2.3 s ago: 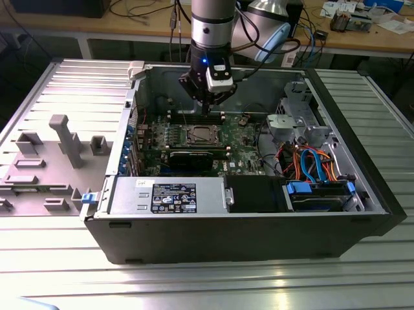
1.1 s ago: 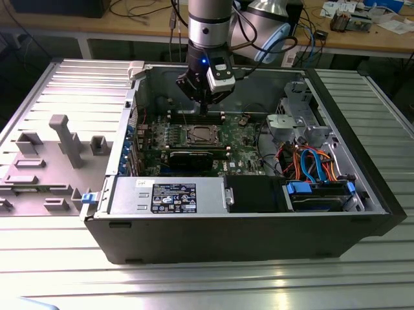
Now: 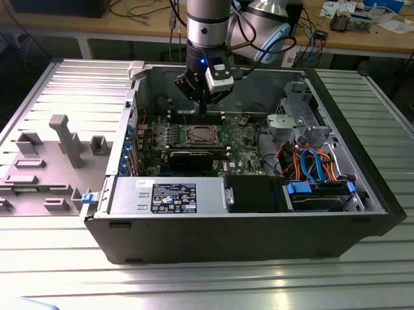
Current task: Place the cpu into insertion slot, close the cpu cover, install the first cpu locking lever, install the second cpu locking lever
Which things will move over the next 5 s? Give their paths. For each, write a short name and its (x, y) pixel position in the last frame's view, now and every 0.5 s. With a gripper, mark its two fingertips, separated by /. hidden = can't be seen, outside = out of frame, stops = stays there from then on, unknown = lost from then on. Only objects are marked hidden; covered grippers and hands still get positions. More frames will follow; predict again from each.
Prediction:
gripper: (202, 121)/(201, 121) (202, 121)/(201, 121) (202, 121)/(201, 121) (201, 121)/(201, 121) (194, 121)/(194, 121) (194, 121)/(194, 121) (191, 121)/(191, 121) (187, 121)/(186, 121) (183, 121)/(182, 121) (180, 121)/(180, 121) (175, 120)/(174, 120)

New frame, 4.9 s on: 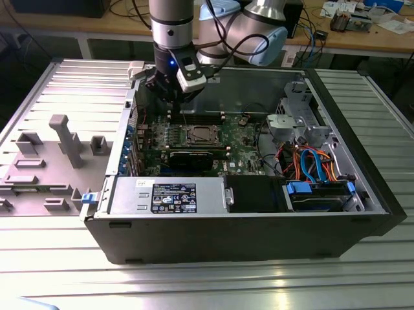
gripper: (175, 120)/(175, 120) (175, 119)/(174, 119) (174, 118)/(174, 118) (174, 117)/(174, 117) (175, 116)/(174, 116) (178, 116)/(177, 116) (181, 116)/(180, 116) (181, 116)/(180, 116) (181, 116)/(180, 116) (181, 116)/(181, 116) (184, 117)/(184, 117)

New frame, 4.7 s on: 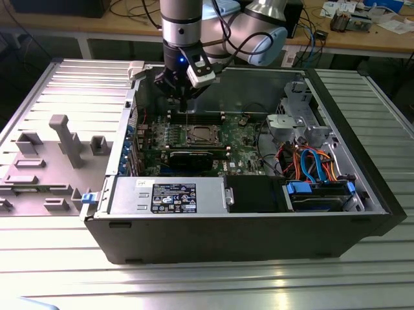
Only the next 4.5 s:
metal CPU locking lever: (187, 115) (193, 117) (199, 119) stops
gripper: (182, 117)/(182, 117) (186, 117)/(186, 117) (190, 117)/(190, 117) (190, 117)/(190, 117) (190, 117)/(190, 117) (190, 117)/(190, 117) (190, 117)/(190, 117) (193, 120)/(193, 120) stops

